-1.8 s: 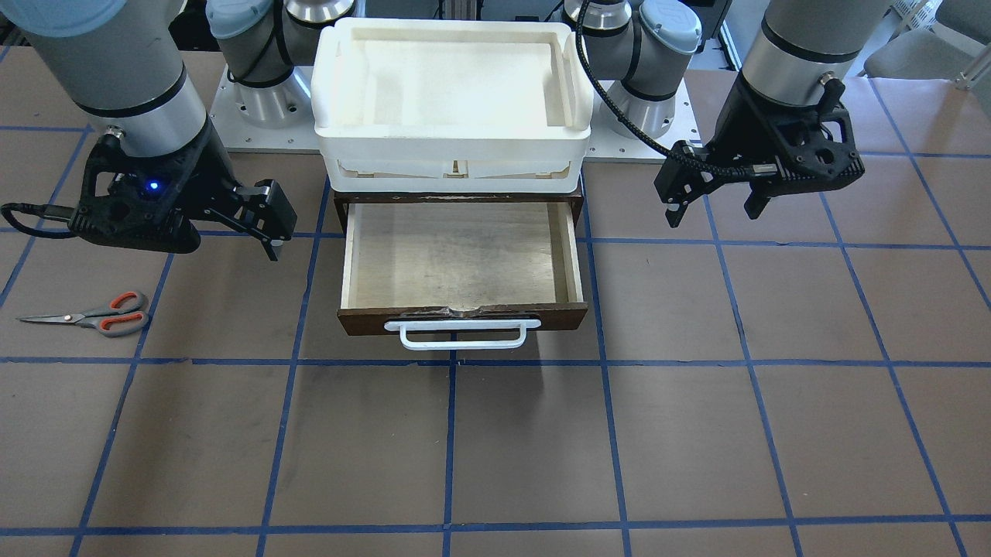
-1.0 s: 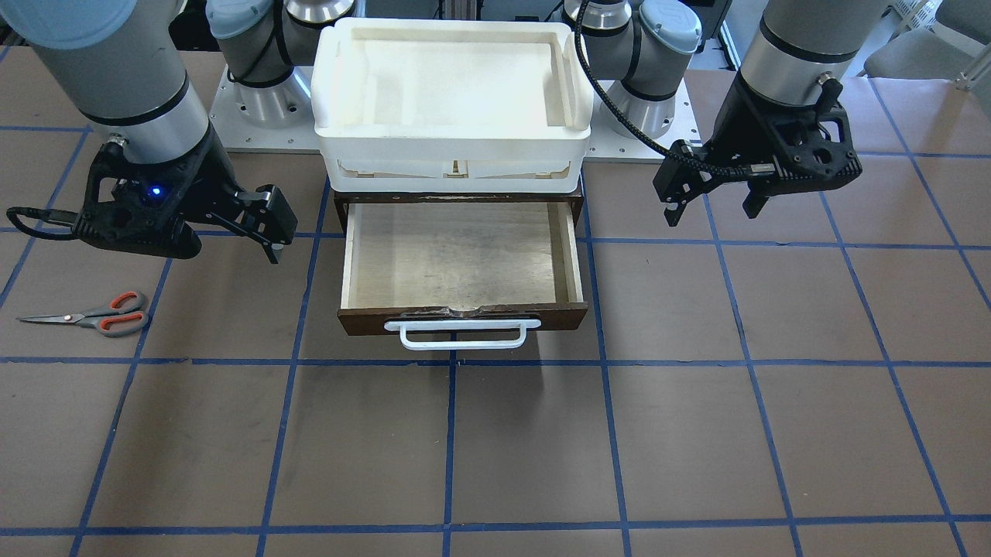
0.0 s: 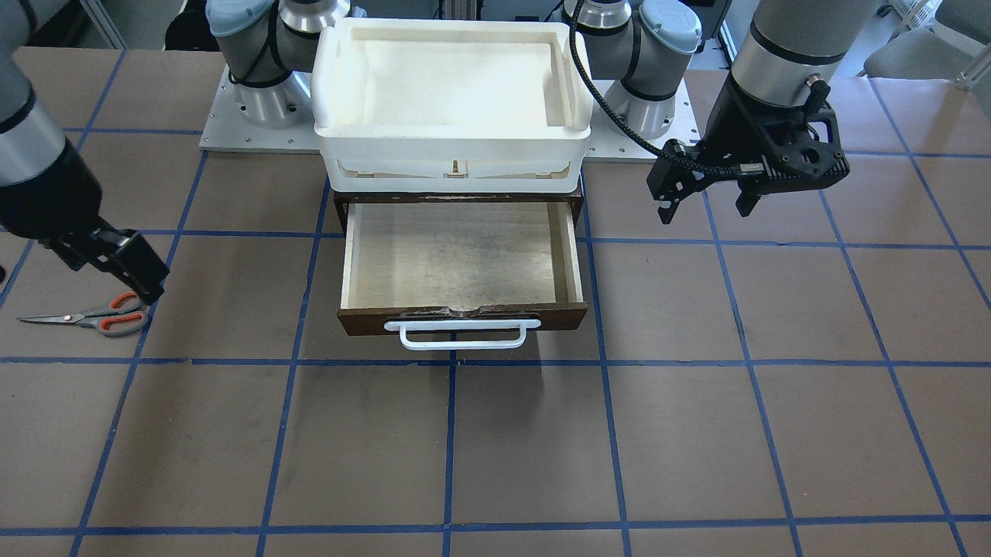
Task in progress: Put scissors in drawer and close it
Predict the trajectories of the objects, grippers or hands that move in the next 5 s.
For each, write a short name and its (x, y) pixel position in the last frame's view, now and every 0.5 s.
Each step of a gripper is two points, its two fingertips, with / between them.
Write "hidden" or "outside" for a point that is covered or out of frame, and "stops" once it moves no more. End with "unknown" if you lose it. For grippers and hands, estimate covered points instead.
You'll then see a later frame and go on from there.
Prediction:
robot's right gripper: (159, 297)/(90, 265) (52, 325)/(38, 265) (40, 336)/(54, 276) (30, 322)/(47, 266) (52, 329)/(63, 276) (49, 337)/(62, 286) (62, 343)/(71, 291) (65, 344)/(71, 294) (79, 349)/(87, 299) (91, 343)/(97, 297) (89, 337)/(93, 305)

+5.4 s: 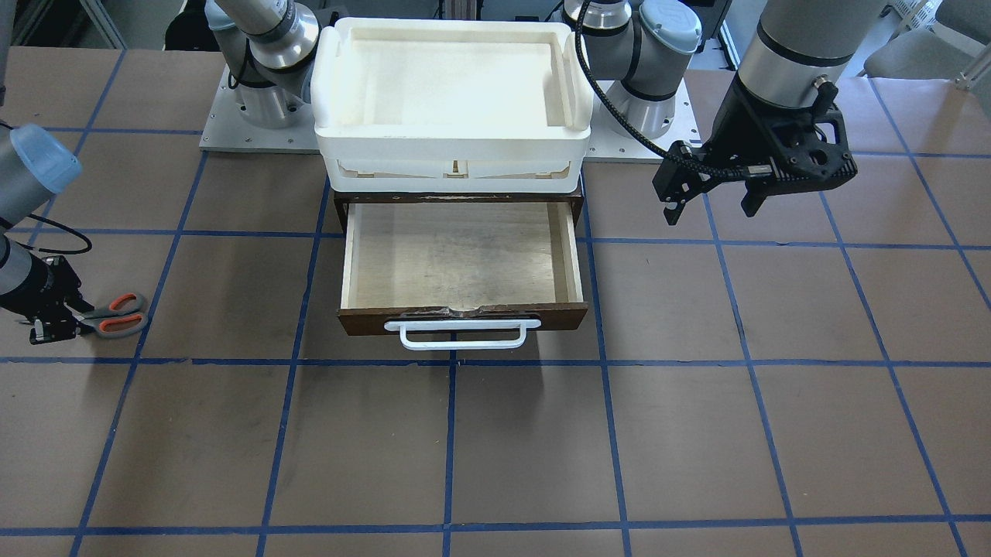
orange and grey scissors: (93, 317) (85, 319) (76, 320) (138, 316) (203, 312) (284, 307) (396, 300) (461, 280) (476, 268) (472, 260) (469, 251)
robot's left gripper: (746, 211)/(674, 220) (745, 210)/(673, 219) (746, 211)/(674, 220) (746, 211)/(673, 220) (745, 211)/(673, 220) (745, 211)/(673, 220) (745, 211)/(673, 220) (751, 210)/(678, 218) (757, 215)/(683, 223) (756, 229)/(683, 238) (755, 224)/(682, 233)
robot's right gripper: (85, 333)/(88, 311) (83, 333)/(86, 316) (66, 335)/(69, 318) (73, 337)/(77, 319) (135, 330)/(139, 310) (276, 322)/(279, 301) (383, 315)/(385, 294) (459, 294)/(459, 274) (472, 273)/(472, 255) (465, 263)/(466, 245) (460, 261)/(461, 243)

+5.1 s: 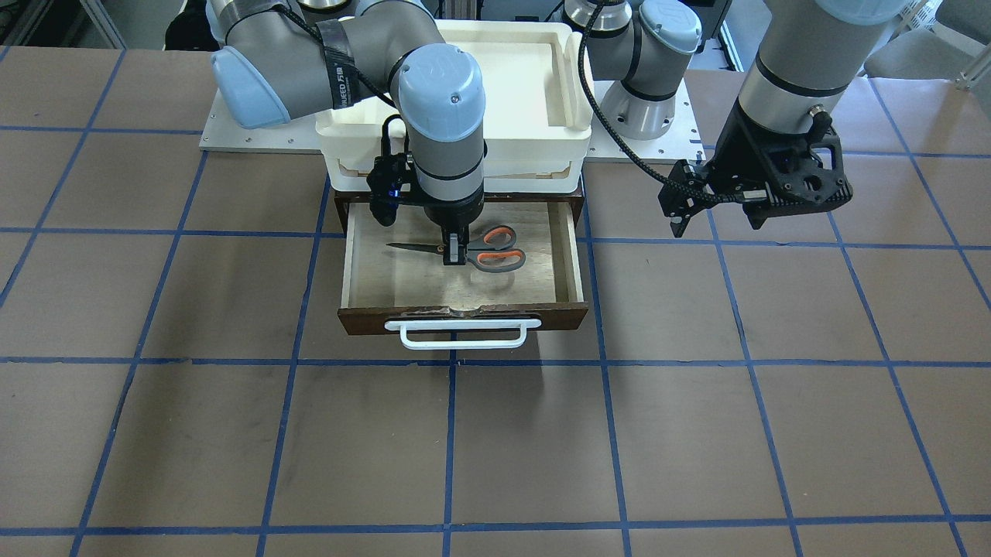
robot's left gripper: (753, 223)/(680, 232) (754, 218)/(680, 226) (748, 217)/(673, 224) (720, 226)/(642, 228) (643, 275)/(567, 272) (578, 334)/(504, 331) (554, 385)/(486, 383) (550, 379)/(486, 378) (550, 361)/(487, 360) (550, 350)/(486, 349) (550, 335)/(487, 335)
robot's right gripper: (460, 261)/(461, 243) (462, 265)/(463, 238) (472, 279)/(470, 225) (405, 288)/(398, 230) (219, 286)/(204, 227) (160, 264)/(117, 219) (187, 231)/(126, 201) (222, 222)/(155, 197) (225, 226)/(155, 202) (228, 226)/(154, 209) (230, 229)/(155, 212)

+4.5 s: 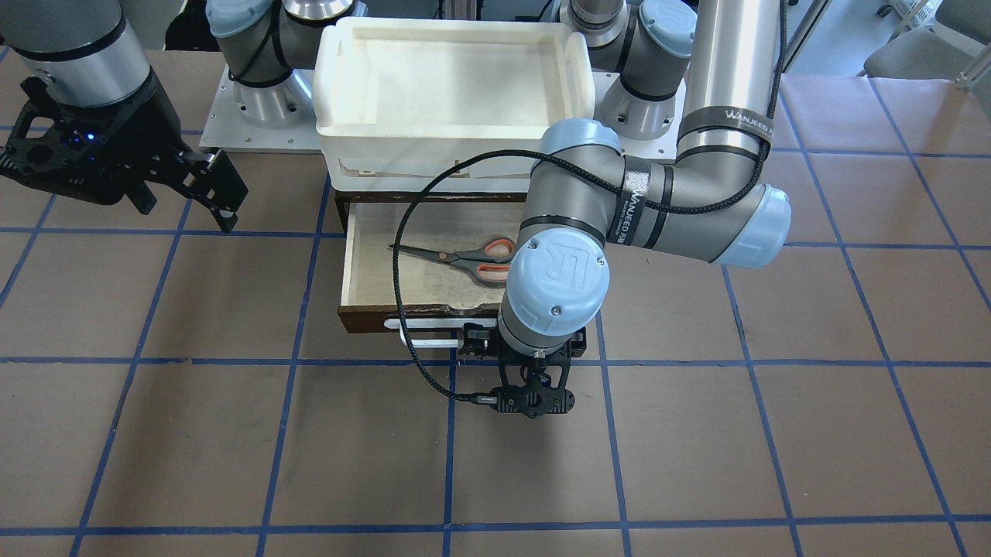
orange and grey scissors: (468, 261) (468, 257) (468, 254) (468, 254) (467, 247) (467, 239) (466, 230) (466, 218) (466, 206) hidden hidden
wooden drawer with white handle: (461, 268) (461, 264) (461, 261) (461, 261) (461, 255) (461, 247) (461, 239) (461, 229) (460, 220) (459, 213) (459, 207)
robot's left gripper: (550, 349)/(487, 348) (550, 334)/(487, 334) (551, 331)/(486, 333) (547, 355)/(483, 357) (548, 342)/(486, 345) (549, 322)/(486, 324) (544, 307)/(483, 311) (546, 291)/(485, 295) (545, 269)/(486, 276) (539, 256)/(481, 267) (542, 242)/(484, 254)

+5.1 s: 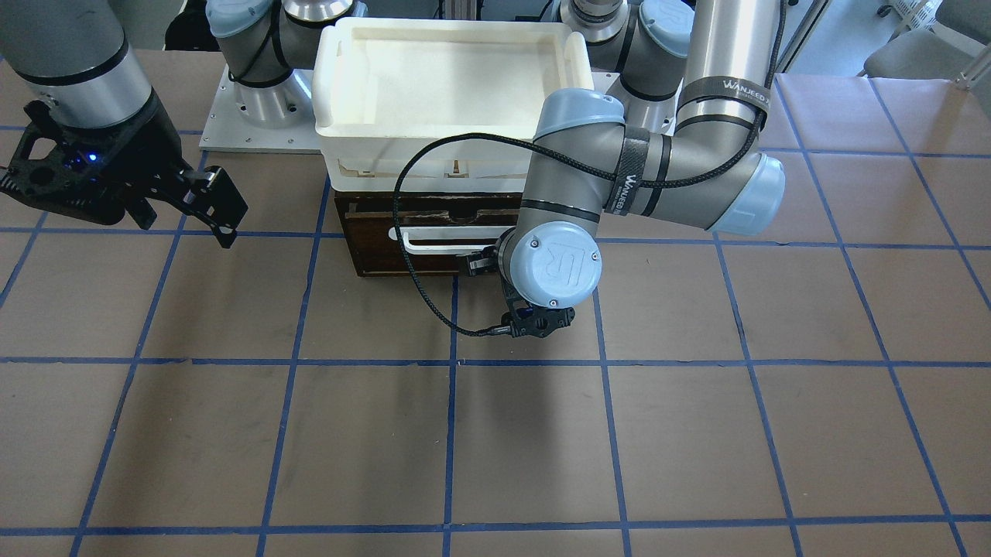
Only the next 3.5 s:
robot's left gripper: (542, 240)/(485, 252) (538, 235)/(481, 249) (535, 230)/(479, 246) (538, 227)/(481, 242) (553, 257)/(494, 274) (629, 319)/(562, 327) (730, 298)/(654, 302) (753, 240)/(674, 243)
robot's right gripper: (229, 242)/(155, 224) (227, 242)/(153, 225) (229, 250)/(156, 233) (220, 253)/(144, 235) stops

